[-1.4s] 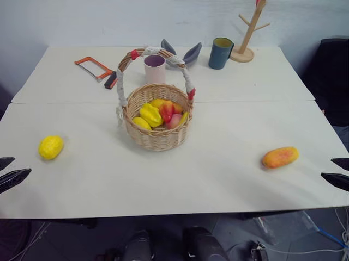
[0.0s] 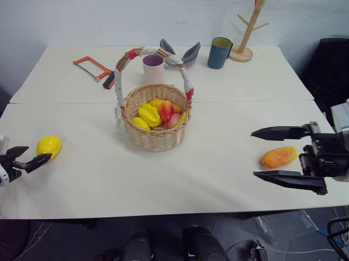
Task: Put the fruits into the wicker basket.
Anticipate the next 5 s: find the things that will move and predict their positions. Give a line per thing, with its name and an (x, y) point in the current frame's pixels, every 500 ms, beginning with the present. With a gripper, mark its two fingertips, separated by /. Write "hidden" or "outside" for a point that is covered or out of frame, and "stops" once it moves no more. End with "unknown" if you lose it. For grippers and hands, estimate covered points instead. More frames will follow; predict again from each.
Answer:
yellow lemon: (50, 147) (55, 148) (92, 145) (149, 106) (153, 114) (158, 122) (160, 126) (158, 126) (154, 126) (155, 125) (157, 124)
orange mango: (280, 157) (280, 157) (280, 157) (280, 157) (279, 156) (278, 155) (265, 150) (208, 129) (157, 109) (148, 112) (139, 115)
left gripper: (29, 147)/(52, 154) (53, 144)/(74, 150) (91, 140)/(108, 150) (150, 99)/(163, 114) (160, 98)/(168, 120) (170, 97)/(173, 127) (170, 96)/(171, 129) (141, 92)/(148, 121) (120, 88)/(131, 115) (125, 88)/(136, 115) (131, 87)/(141, 115)
right gripper: (251, 134)/(253, 173) (236, 130)/(238, 170) (236, 124)/(234, 161) (239, 126)/(232, 156) (256, 138)/(249, 153) (273, 150)/(266, 150) (267, 151)/(259, 144) (210, 129)/(204, 133) (164, 108)/(157, 117) (173, 101)/(163, 107) (182, 93)/(169, 97)

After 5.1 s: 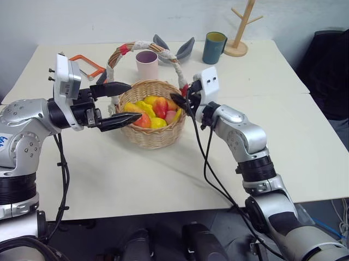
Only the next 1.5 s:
yellow lemon: (157, 124) (196, 128) (244, 133) (263, 135)
orange mango: (137, 116) (180, 114) (233, 114) (254, 114)
wicker basket: (149, 104) (197, 106) (256, 111) (280, 113)
left gripper: (132, 87)/(142, 115) (143, 84)/(152, 111) (155, 84)/(162, 110) (160, 86)/(165, 111)
right gripper: (184, 91)/(170, 95) (236, 102)/(222, 106) (300, 118)/(282, 126) (340, 127)/(319, 136)

